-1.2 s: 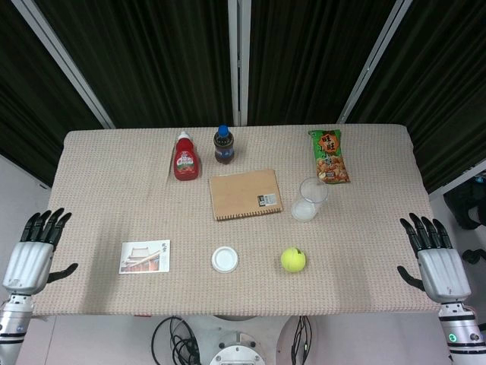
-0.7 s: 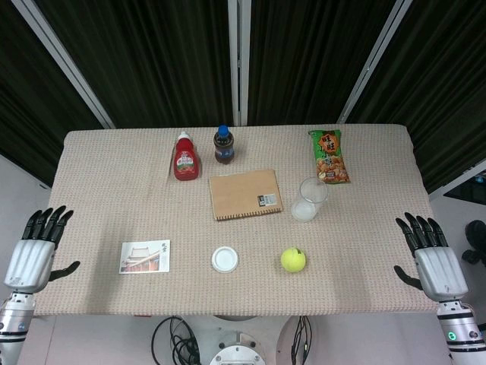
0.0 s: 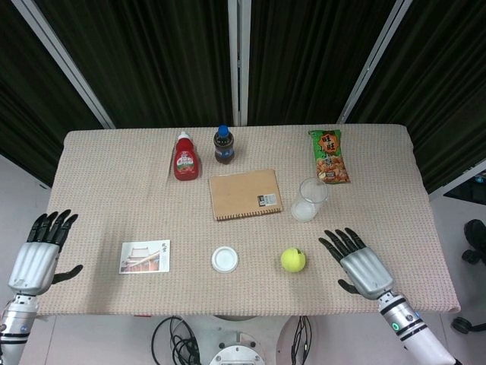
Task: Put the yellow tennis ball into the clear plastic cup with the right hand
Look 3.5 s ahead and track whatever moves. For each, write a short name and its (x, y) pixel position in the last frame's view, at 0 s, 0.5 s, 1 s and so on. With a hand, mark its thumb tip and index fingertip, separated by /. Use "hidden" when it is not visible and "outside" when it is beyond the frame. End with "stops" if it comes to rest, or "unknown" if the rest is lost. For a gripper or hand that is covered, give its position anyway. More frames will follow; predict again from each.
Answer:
yellow tennis ball: (293, 260) (293, 260) (294, 260) (301, 251) (314, 207) (320, 186) (312, 195) (306, 208)
right robot hand: (339, 281)/(320, 240) (305, 278)/(283, 241) (298, 278)/(278, 244) (304, 264)/(291, 239) (315, 222)/(305, 194) (320, 200)/(312, 172) (316, 202)/(306, 168) (315, 207)/(304, 162)

